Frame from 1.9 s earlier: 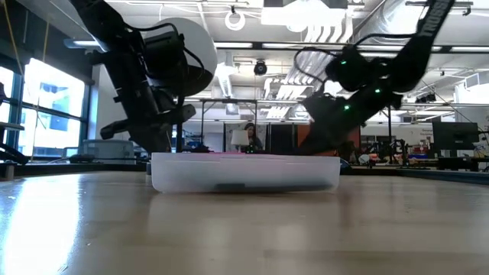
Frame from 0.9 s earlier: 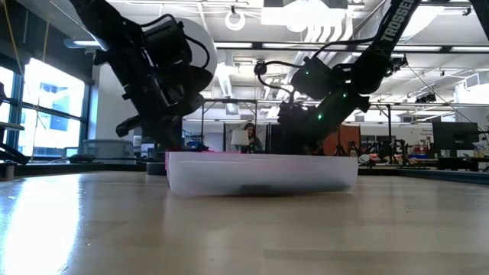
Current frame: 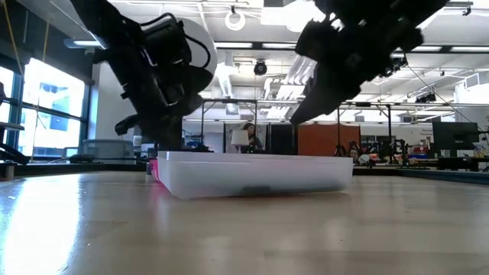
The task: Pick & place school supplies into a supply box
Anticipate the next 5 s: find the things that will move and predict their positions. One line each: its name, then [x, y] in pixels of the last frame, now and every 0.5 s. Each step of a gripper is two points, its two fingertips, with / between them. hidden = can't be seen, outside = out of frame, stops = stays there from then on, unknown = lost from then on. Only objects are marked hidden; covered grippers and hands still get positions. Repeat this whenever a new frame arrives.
clear supply box with pink lid: [254, 175] [260, 176] [268, 176] [276, 176] [282, 176] [282, 176] [282, 176] [282, 176] [285, 176] [272, 176] [249, 179]
robot's left gripper: [180, 151]/[183, 151] [180, 171]/[182, 171] [202, 160]/[204, 159] [222, 141]/[224, 140] [230, 130]/[230, 129] [171, 129]/[175, 128] [156, 145]/[157, 145] [166, 157]/[167, 156] [175, 180]/[176, 179] [191, 173]/[192, 172] [202, 163]/[203, 162]
robot's right gripper: [291, 122]/[291, 122] [319, 145]/[319, 145] [322, 159]/[322, 159] [324, 166]/[324, 166] [316, 150]/[316, 150] [321, 121]/[321, 121] [323, 147]/[323, 147] [321, 173]/[321, 173] [311, 176]/[311, 176] [301, 171]/[301, 171] [298, 160]/[298, 160]

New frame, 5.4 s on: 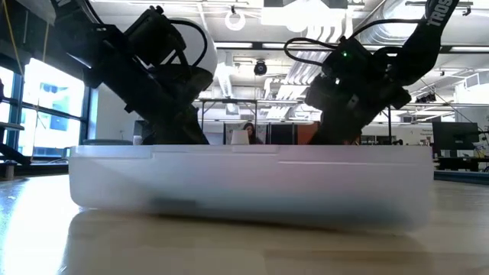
clear supply box with pink lid: [251, 186] [242, 188] [220, 192] [211, 195] [209, 196] [205, 196] [178, 192] [171, 180] [173, 177] [176, 176] [185, 162]
robot's left gripper: [212, 154]/[214, 152] [214, 146]/[216, 144] [219, 117]/[221, 114] [202, 31]/[202, 28] outside [18, 131]/[16, 129] [77, 162]/[75, 160] [93, 182]/[91, 180] [105, 190]/[104, 188] [104, 197]/[103, 196] [111, 200]/[110, 199]
robot's right gripper: [302, 153]/[302, 153] [327, 181]/[327, 181] [326, 147]/[326, 147] [320, 171]/[320, 171] [330, 178]/[330, 178] [351, 189]/[351, 189] [334, 184]/[334, 184] [308, 162]/[308, 162] [301, 161]/[301, 161] [279, 185]/[279, 185] [267, 153]/[267, 153]

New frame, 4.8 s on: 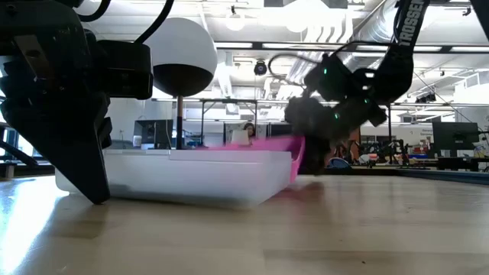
clear supply box with pink lid: [180, 173] [195, 141] [187, 134] [188, 143] [190, 153] [191, 163] [223, 164] [263, 164] [261, 163] [249, 163] [249, 163]
robot's left gripper: [111, 200]/[110, 199] [126, 196]/[126, 196] [144, 183]/[144, 182] [132, 142]/[131, 140] [167, 59]/[167, 58] [163, 128]/[163, 128] [210, 133]/[210, 133] [242, 147]/[242, 147] [242, 142]/[243, 141] [238, 104]/[239, 101] [155, 11]/[155, 10]
robot's right gripper: [272, 171]/[272, 171] [266, 144]/[266, 144] [250, 129]/[250, 129] [257, 106]/[257, 106] [260, 87]/[260, 87] [274, 114]/[274, 114] [269, 122]/[269, 122] [284, 157]/[284, 157] [283, 138]/[283, 138] [282, 104]/[282, 104] [363, 6]/[363, 6]

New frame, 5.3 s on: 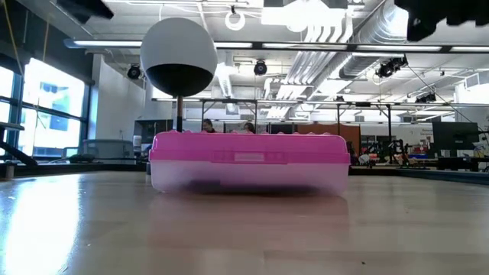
robot's left gripper: [117, 13]/[115, 10] [93, 16]/[90, 13] [95, 44]/[92, 42] [87, 56]/[83, 54] stops
robot's right gripper: outside [421, 5]/[421, 5] [401, 37]/[401, 37] [394, 53]/[394, 53] stops

